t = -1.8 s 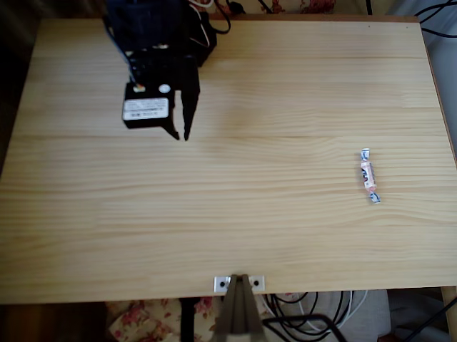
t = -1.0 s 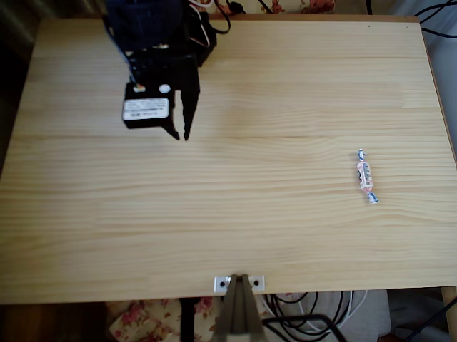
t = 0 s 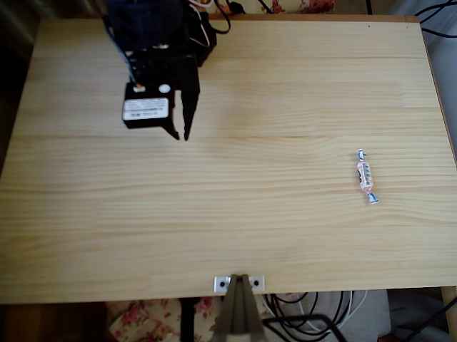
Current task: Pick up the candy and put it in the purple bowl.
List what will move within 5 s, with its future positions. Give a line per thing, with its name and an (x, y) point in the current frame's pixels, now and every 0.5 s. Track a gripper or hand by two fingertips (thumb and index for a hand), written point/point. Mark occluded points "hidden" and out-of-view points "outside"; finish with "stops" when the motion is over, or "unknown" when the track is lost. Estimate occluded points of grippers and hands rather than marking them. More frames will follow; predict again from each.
gripper: (186, 142)/(183, 142) (190, 143)/(187, 143) (191, 139)/(188, 139) (196, 143)/(193, 143) (187, 144)/(184, 144) (183, 141)/(181, 141) (186, 142)/(183, 142) (193, 144)/(183, 145) (193, 142)/(190, 143) stops

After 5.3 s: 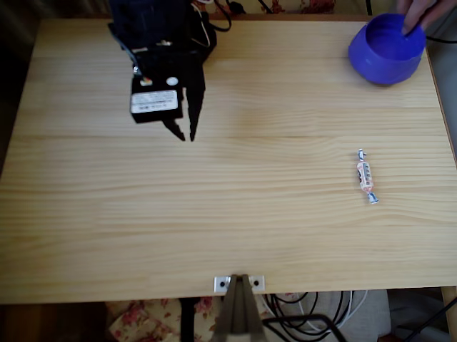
purple bowl: (387, 49) (384, 52) (381, 56) stops
gripper: (191, 143)/(188, 143) (191, 143)/(188, 143) (191, 143)/(188, 143) (201, 120)/(198, 121) (232, 83)/(228, 84) (264, 64)/(264, 64) (301, 60)/(293, 60) (321, 113)/(304, 111) (351, 131)/(325, 127) (365, 151)/(336, 147) (380, 161)/(347, 157)

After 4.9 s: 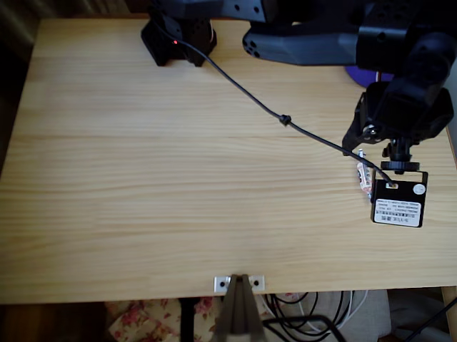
pink and white wrapped candy: (366, 176) (366, 176) (366, 176) (366, 176) (366, 176) (367, 177) (369, 177) (362, 173) (377, 148) (388, 130) hidden
gripper: (382, 158)/(348, 154) (380, 170)/(347, 167) (380, 181)/(349, 179) (376, 176)/(352, 173) (377, 163)/(356, 161) (380, 170)/(358, 169) (372, 180)/(363, 179) (364, 174)/(355, 173) (378, 156)/(369, 156) (380, 56)/(369, 60) outside

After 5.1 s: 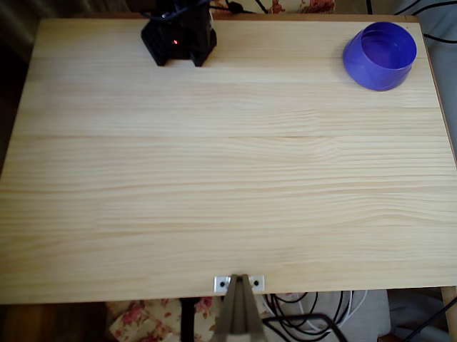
pink and white wrapped candy: hidden (392, 7) (406, 14) (408, 26) (395, 40) (382, 56) stops
gripper: outside outside (405, 13)/(400, 20) (416, 21)/(411, 28) (393, 34)/(389, 41) (397, 28)/(386, 42) (393, 32)/(393, 32) (301, 86)/(301, 86) (203, 104)/(203, 104) (168, 112)/(168, 112) (181, 121)/(181, 121)

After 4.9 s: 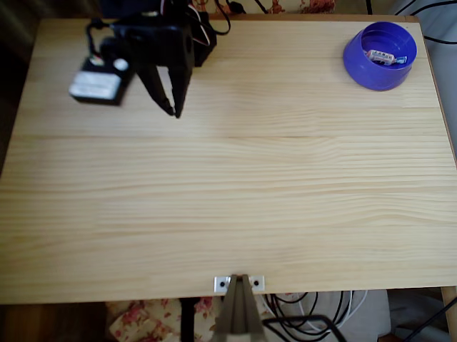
pink and white wrapped candy: hidden hidden hidden hidden hidden hidden (380, 166) (367, 168) (361, 170) stops
human hand: outside outside outside outside outside outside (393, 162)/(374, 158) (392, 155)/(367, 156) (409, 125)/(383, 131) outside outside

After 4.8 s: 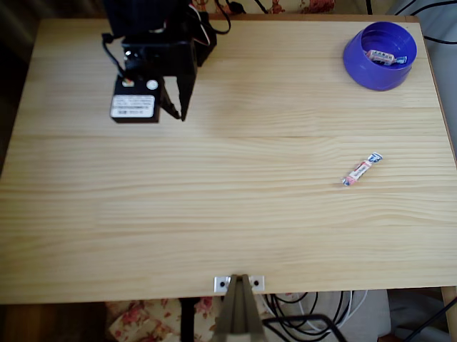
gripper: (183, 121)/(182, 121) (183, 121)/(182, 121) (183, 121)/(183, 121) (184, 121)/(184, 121) (171, 107)/(171, 107) (161, 81)/(148, 81) (206, 59)/(180, 64) outside/(193, 14) outside (303, 27)/(270, 50) (326, 77)/(283, 90)

